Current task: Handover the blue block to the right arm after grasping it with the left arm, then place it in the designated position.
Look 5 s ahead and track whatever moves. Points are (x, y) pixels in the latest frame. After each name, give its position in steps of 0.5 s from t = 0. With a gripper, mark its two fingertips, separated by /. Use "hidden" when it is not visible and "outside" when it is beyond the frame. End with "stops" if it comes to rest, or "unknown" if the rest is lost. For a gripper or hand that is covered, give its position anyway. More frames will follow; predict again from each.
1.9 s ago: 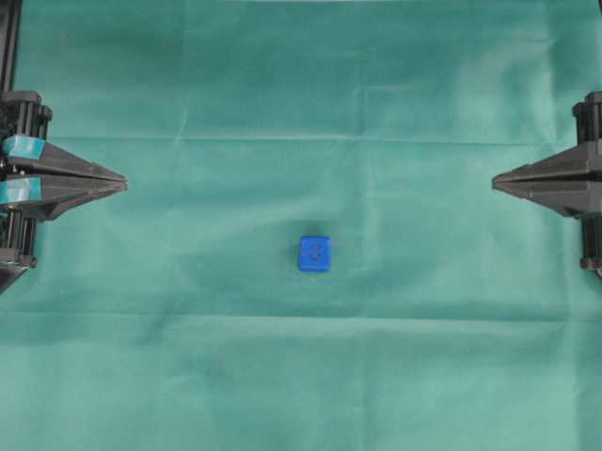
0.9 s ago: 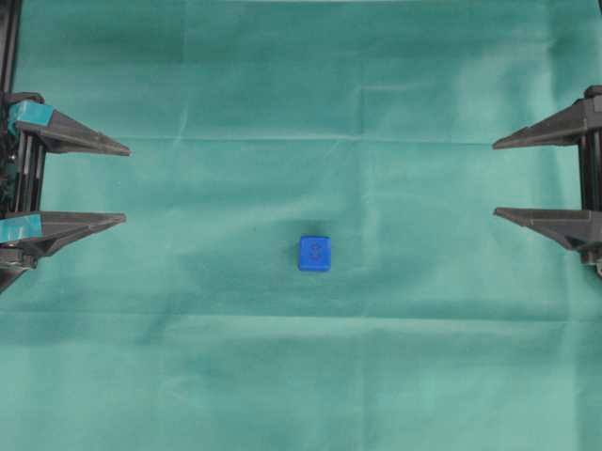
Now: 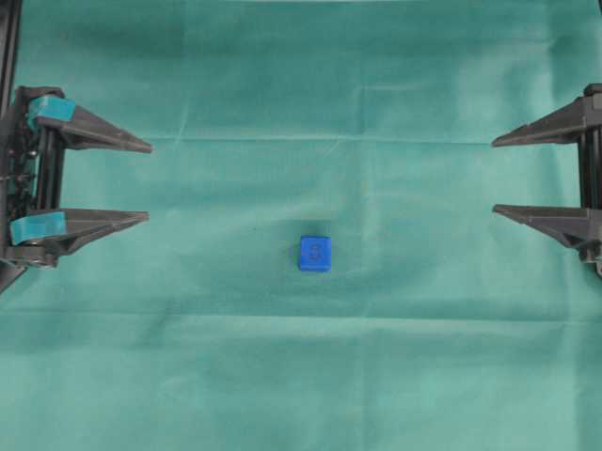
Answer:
robot's left gripper: (153, 128)/(145, 216) (231, 128)/(227, 216) (305, 129)/(303, 218) (310, 137)/(309, 223) (315, 157)/(314, 240) (316, 158)/(314, 241) (316, 159)/(314, 242) (316, 158)/(314, 241) (316, 159)/(314, 242) (314, 170)/(312, 249) (316, 197)/(314, 265)

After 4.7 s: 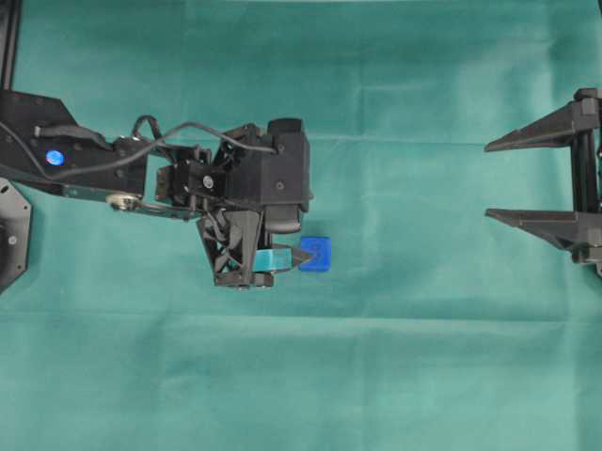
blue block: (315, 254) (315, 254) (315, 254) (315, 254) (315, 248) (313, 233) (312, 219) (310, 207) (308, 203) stops
robot's left gripper: (313, 181)/(312, 255) (319, 206)/(317, 271) (318, 217)/(316, 278) (321, 228)/(320, 269) (319, 234)/(318, 262) (319, 224)/(319, 254) (322, 203)/(321, 238) (320, 176)/(318, 216) stops

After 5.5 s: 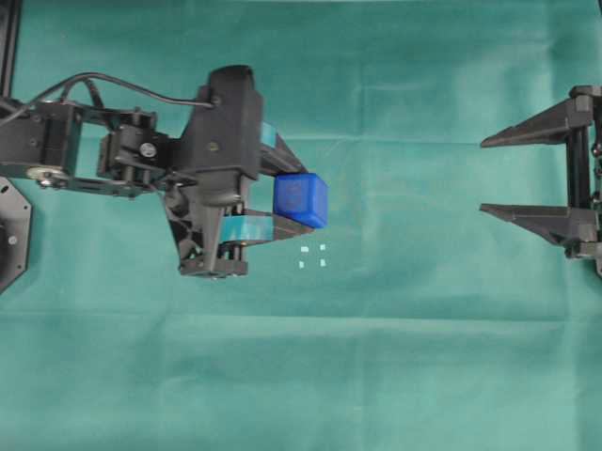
blue block: (300, 200) (293, 197) (286, 195) stops
robot's left gripper: (313, 173)/(311, 213) (305, 169)/(303, 210) (301, 167)/(299, 209) stops
robot's right gripper: (496, 208)/(492, 129) (496, 209)/(493, 129) (497, 209)/(493, 126) (496, 214)/(498, 128) (488, 214)/(496, 156) (482, 215)/(488, 160) (481, 216)/(487, 161) (460, 215)/(461, 160) (394, 211)/(382, 156) (318, 212)/(294, 159) (293, 212)/(267, 161)

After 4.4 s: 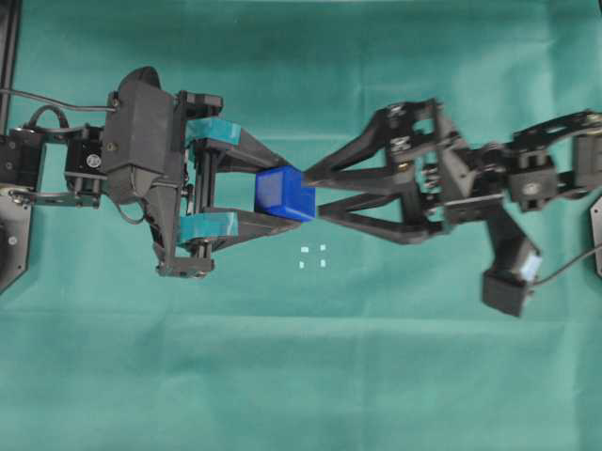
blue block: (285, 194) (284, 194) (284, 192) (285, 190) (297, 192) (364, 184) (366, 185) (368, 185) (369, 184) stops
robot's left gripper: (299, 167)/(298, 207) (299, 166)/(297, 207) (295, 168)/(293, 208) (294, 167)/(293, 208) (295, 143)/(293, 229) (246, 133)/(241, 222) stops
robot's right gripper: (329, 211)/(308, 156) (293, 213)/(267, 161) (289, 203)/(273, 172) (290, 202)/(274, 172) (300, 205)/(284, 175) (367, 197)/(358, 165) (369, 201)/(359, 163) (368, 204)/(363, 150) (370, 200)/(367, 148) stops

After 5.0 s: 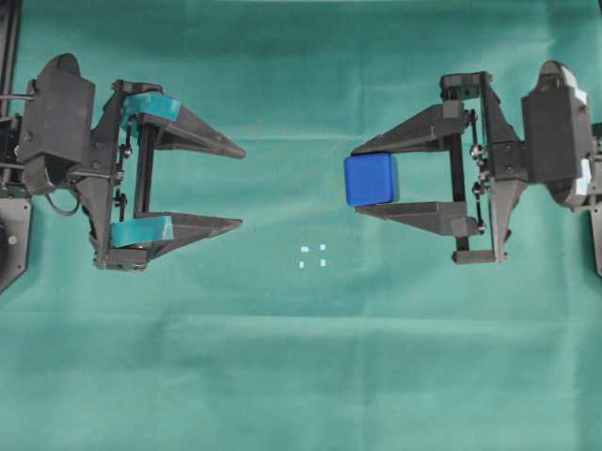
blue block: (371, 179) (372, 179) (380, 182) (396, 192) (391, 197) (362, 222) (320, 248) (300, 260) (296, 260) (299, 260) (305, 261)
robot's right gripper: (370, 197)/(368, 146) (371, 195)/(369, 144) (376, 198)/(379, 151) (389, 206)/(395, 162) (388, 208)/(393, 164) (353, 241)/(357, 200) (310, 266)/(312, 230) (295, 274)/(298, 240) (293, 272)/(296, 238) (292, 271)/(295, 237) (291, 280)/(297, 225)

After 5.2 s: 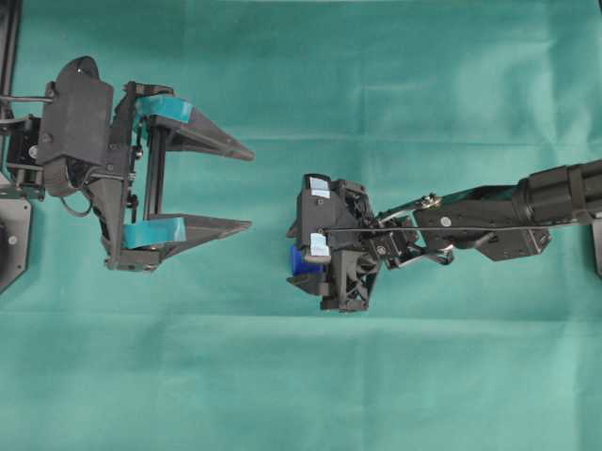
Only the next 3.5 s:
robot's right gripper: (291, 277)/(297, 227) (298, 259)/(306, 206) (334, 225)/(344, 164) (378, 202)/(386, 132) (404, 202)/(408, 129) (422, 211)/(422, 138) stops

